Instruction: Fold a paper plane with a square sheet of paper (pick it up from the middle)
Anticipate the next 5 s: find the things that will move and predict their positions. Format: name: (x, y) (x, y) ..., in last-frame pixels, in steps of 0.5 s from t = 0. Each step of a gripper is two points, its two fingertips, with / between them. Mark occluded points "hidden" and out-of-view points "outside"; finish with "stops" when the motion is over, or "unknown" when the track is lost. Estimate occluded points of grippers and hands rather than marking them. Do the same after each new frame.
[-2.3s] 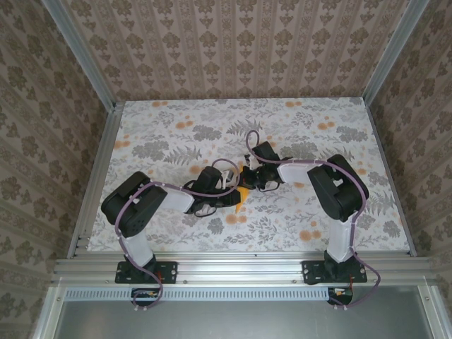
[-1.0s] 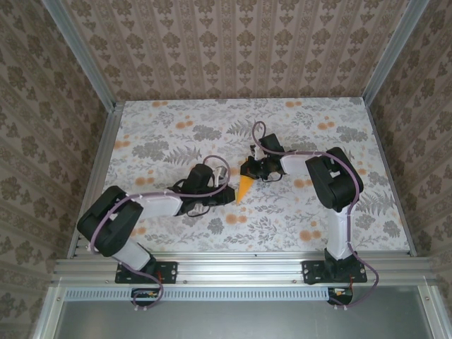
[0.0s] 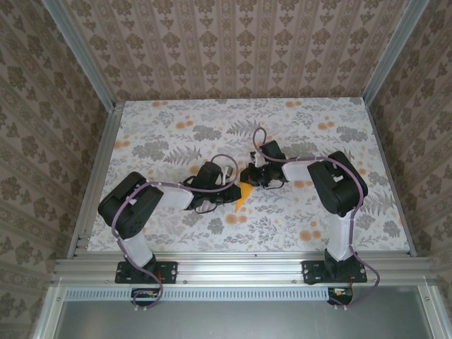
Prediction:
orange folded paper plane: (245, 185) (246, 185) (248, 186) (248, 186) (248, 186) (249, 186) (249, 188) (249, 192) (248, 194) stops
robot's left gripper: (241, 195)/(241, 195) (240, 196)/(241, 196) (241, 197)/(241, 197) (241, 197)/(241, 197) (241, 198)/(242, 198) (242, 198)/(242, 198) (244, 201)/(244, 201) (243, 203)/(243, 203) (241, 212)/(241, 212) (241, 220)/(241, 220) (232, 224)/(234, 224)
robot's right gripper: (239, 181)/(240, 181) (238, 183)/(239, 184) (239, 168)/(240, 168) (237, 180)/(238, 181) (242, 179)/(242, 180) (251, 160)/(252, 160) (242, 175)/(245, 176) (240, 183)/(242, 184) (239, 183)/(240, 184) (238, 183)/(240, 184) (237, 167)/(242, 170)

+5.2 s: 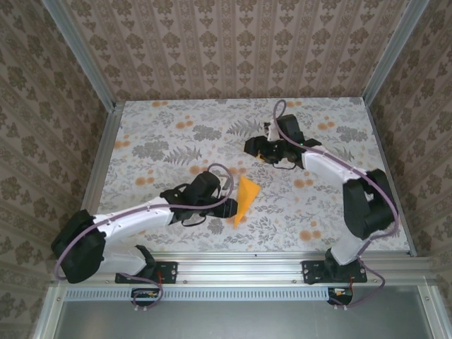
orange folded paper plane: (246, 196) (245, 197) (244, 197) (240, 196) (237, 194) (236, 192) (239, 193) (239, 193) (239, 193) (235, 191) (225, 193)
robot's left gripper: (227, 207)/(236, 208) (235, 191)/(249, 195) (235, 198)/(243, 200) (232, 199)/(232, 199) (226, 196)/(226, 196) (219, 191)/(224, 188) (219, 191)/(222, 189) (221, 187)/(227, 184) (227, 191)/(230, 190) (222, 189)/(222, 189) (212, 195)/(212, 195)
robot's right gripper: (244, 150)/(253, 155) (279, 160)/(297, 171) (284, 164)/(302, 175) (281, 164)/(298, 175) (266, 179)/(282, 185) (245, 193)/(261, 194) (237, 197)/(256, 199) (236, 193)/(253, 196) (236, 191)/(254, 194) (236, 192)/(253, 194) (226, 197)/(243, 198)

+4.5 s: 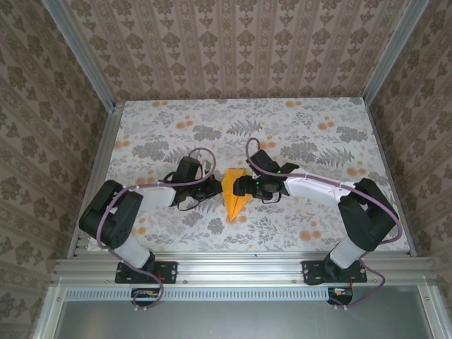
orange folded paper plane: (235, 191) (225, 193) (222, 194) (222, 195) (221, 196) (221, 196) (221, 196) (226, 196) (230, 195) stops
robot's left gripper: (222, 189)/(223, 189) (212, 195)/(213, 195) (211, 195)/(211, 195) (210, 197)/(211, 197) (210, 197)/(211, 197) (210, 195)/(210, 195) (209, 196)/(211, 195) (206, 195)/(209, 193) (193, 193)/(200, 187) (192, 196)/(199, 190) (192, 197)/(199, 191)
robot's right gripper: (236, 192)/(253, 194) (226, 197)/(243, 198) (219, 201)/(236, 201) (214, 201)/(233, 199) (212, 206)/(227, 204) (214, 206)/(228, 204) (219, 205)/(227, 205) (224, 206)/(227, 206) (231, 202)/(235, 202) (230, 204)/(235, 203) (235, 200)/(235, 200)

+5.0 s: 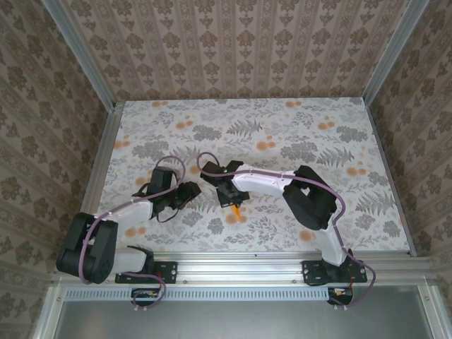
orange folded paper plane: (231, 194) (235, 165) (234, 157) stops
robot's left gripper: (192, 197)/(199, 191) (188, 202)/(197, 195) (186, 203)/(196, 196) (186, 203)/(196, 196) (183, 198)/(194, 191) (156, 171)/(175, 163) (122, 173)/(147, 163) (121, 181)/(146, 173) (131, 168)/(156, 165) (134, 164)/(158, 162) (135, 161)/(159, 159)
robot's right gripper: (235, 200)/(235, 200) (244, 165)/(245, 165) (238, 165)/(240, 164) (238, 166)/(239, 166) (234, 157)/(246, 152) (277, 131)/(305, 128) (318, 157)/(345, 162) (317, 160)/(343, 165) (307, 155)/(332, 158) stops

